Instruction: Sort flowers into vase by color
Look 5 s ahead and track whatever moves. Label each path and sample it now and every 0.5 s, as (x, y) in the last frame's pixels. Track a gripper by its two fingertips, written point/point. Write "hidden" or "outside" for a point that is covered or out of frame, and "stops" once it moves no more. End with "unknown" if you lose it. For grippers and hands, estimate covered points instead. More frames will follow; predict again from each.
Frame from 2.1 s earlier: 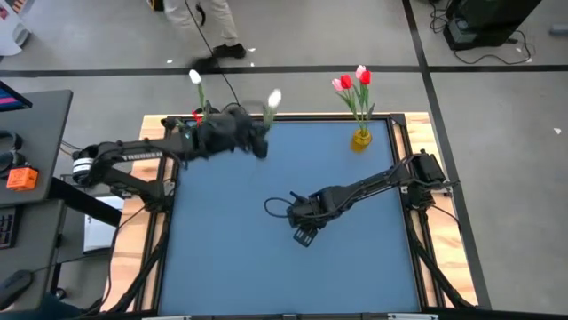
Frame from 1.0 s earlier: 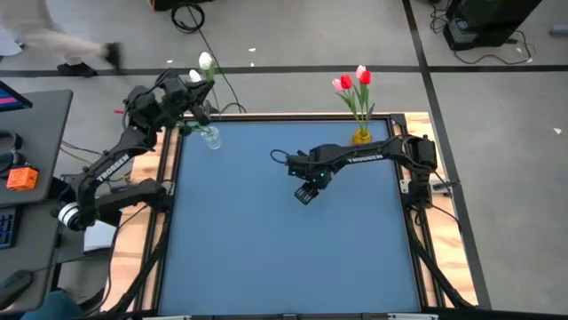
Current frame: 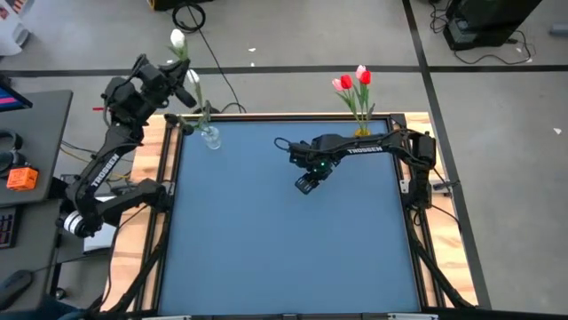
white tulip with green stem: (185, 60) (188, 72) (191, 85) (193, 93) (195, 93) (197, 93) (202, 104) (203, 105) (207, 106) stops
robot's left gripper: (188, 59)/(189, 60) (181, 65)/(182, 65) (194, 88)/(194, 88) (195, 92)/(196, 93) (198, 92)/(199, 92) (201, 91)/(201, 92) (199, 89)/(202, 94) (194, 82)/(198, 89) (192, 82)/(198, 91) (182, 78)/(192, 90) (198, 99)/(201, 109)
robot's right gripper: (312, 186)/(318, 181) (312, 188)/(317, 183) (313, 190)/(319, 184) (314, 190)/(320, 185) (314, 191)/(319, 186) (314, 192)/(319, 186) (314, 192)/(319, 187) (314, 193)/(320, 187) (314, 193)/(319, 188) (305, 191)/(310, 186) (292, 160)/(296, 155)

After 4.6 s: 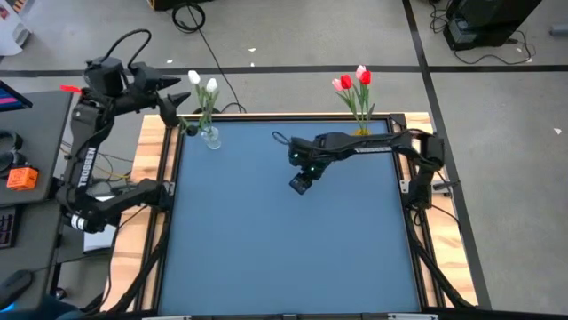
robot's left gripper: (181, 81)/(191, 94) (206, 105)/(208, 114) (255, 141)/(255, 144) (264, 175)/(264, 175) (248, 181)/(248, 181) (238, 171)/(238, 171) (234, 179)/(234, 179) (229, 182)/(229, 182) (223, 186)/(223, 186) stops
robot's right gripper: (301, 188)/(306, 183) (292, 152)/(294, 147) (305, 155)/(305, 154) (336, 170)/(336, 170) (359, 174)/(359, 173) (356, 183)/(356, 183) (356, 184)/(356, 184) (360, 182)/(360, 182) (355, 187)/(355, 187) stops

